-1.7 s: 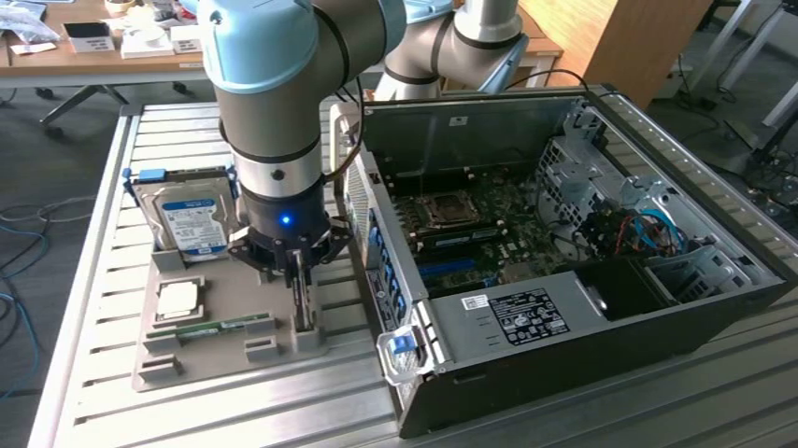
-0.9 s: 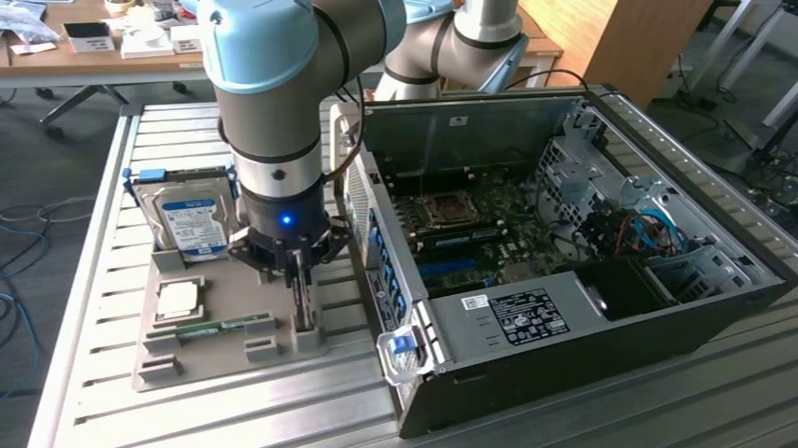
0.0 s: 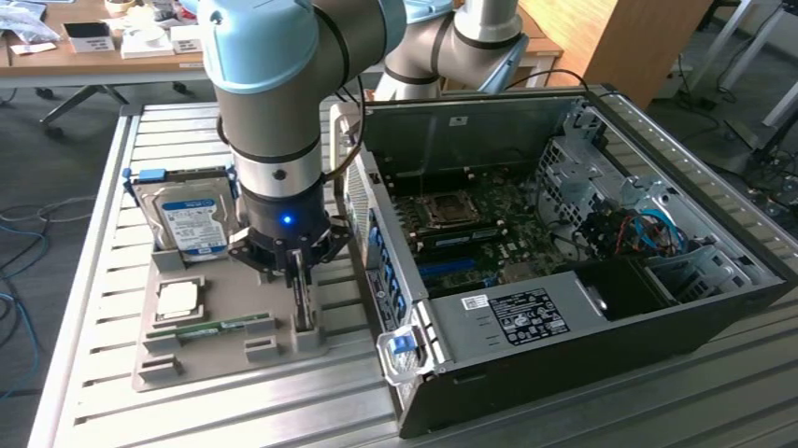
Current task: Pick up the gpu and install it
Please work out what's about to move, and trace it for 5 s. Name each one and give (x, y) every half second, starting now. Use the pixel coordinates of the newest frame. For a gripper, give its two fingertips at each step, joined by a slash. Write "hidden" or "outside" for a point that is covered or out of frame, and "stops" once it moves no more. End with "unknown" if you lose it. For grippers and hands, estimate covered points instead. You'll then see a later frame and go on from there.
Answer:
slim graphics card: (302, 291) (301, 288) (301, 284) (300, 280) (299, 276) (299, 273) (298, 268) (297, 265) (297, 262) stops
gripper: (307, 276)/(293, 279) (307, 274)/(293, 277) (306, 269)/(292, 271) (306, 264)/(291, 267) (305, 261)/(291, 263) (305, 258)/(290, 260) (305, 254)/(290, 257) (304, 251)/(289, 254) (304, 249)/(289, 251) stops

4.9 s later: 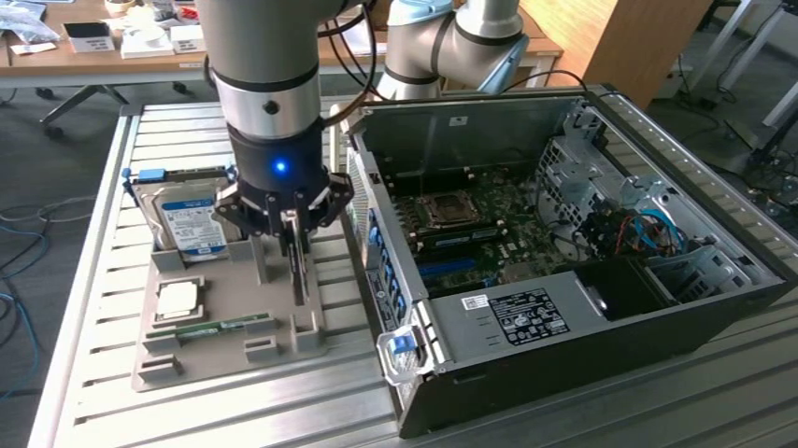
slim graphics card: (297, 259) (297, 257) (297, 255) (297, 253) (296, 251) (295, 249) (295, 247) (295, 244) (294, 241) stops
gripper: (303, 245)/(288, 248) (303, 244)/(288, 246) (303, 242)/(288, 244) (303, 240)/(287, 242) (303, 238)/(287, 241) (302, 237)/(287, 239) (302, 234)/(286, 236) (302, 232)/(286, 234) stops

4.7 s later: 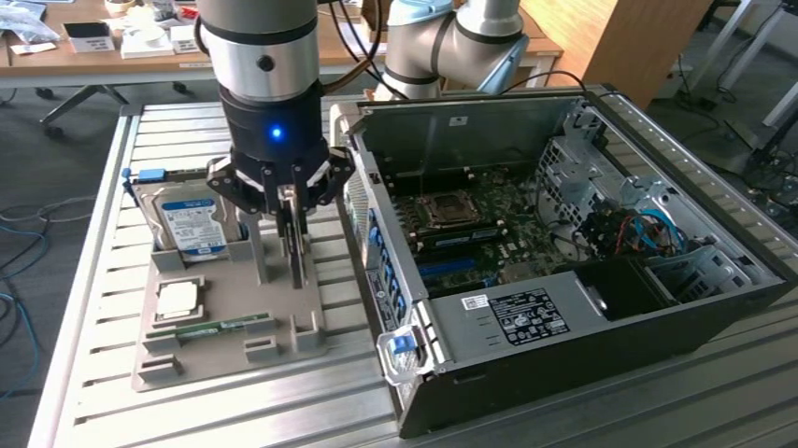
slim graphics card: (294, 238) (294, 235) (294, 233) (294, 231) (294, 229) (293, 228) (293, 226) (292, 220) (292, 214) (291, 205) (290, 197)
gripper: (301, 227)/(285, 229) (301, 225)/(285, 227) (301, 224)/(285, 226) (301, 224)/(285, 226) (301, 223)/(285, 226) (300, 220)/(284, 222) (300, 216)/(283, 218) (299, 212)/(283, 214) (299, 206)/(282, 208) (298, 199)/(281, 201) (297, 191)/(279, 194)

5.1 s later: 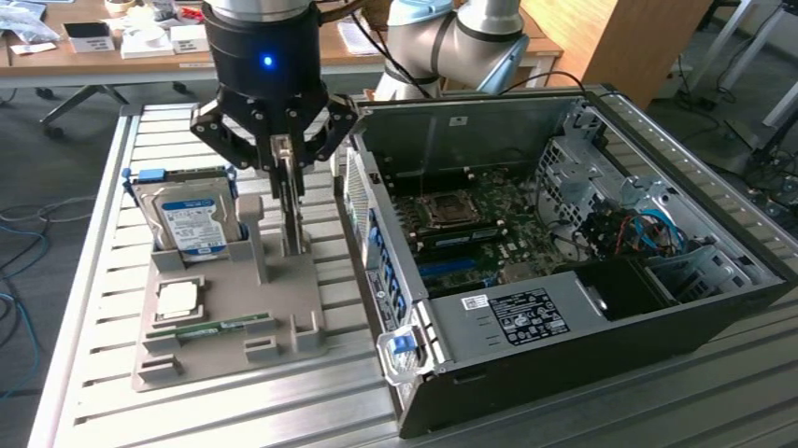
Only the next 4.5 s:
slim graphics card: (289, 195) (288, 186) (288, 179) (287, 174) (287, 168) (286, 162) (286, 157) stops
gripper: (297, 190)/(279, 192) (296, 181)/(278, 183) (295, 176)/(277, 178) (294, 171)/(276, 173) (294, 166)/(275, 168) (293, 162)/(275, 163) (293, 156)/(274, 158) stops

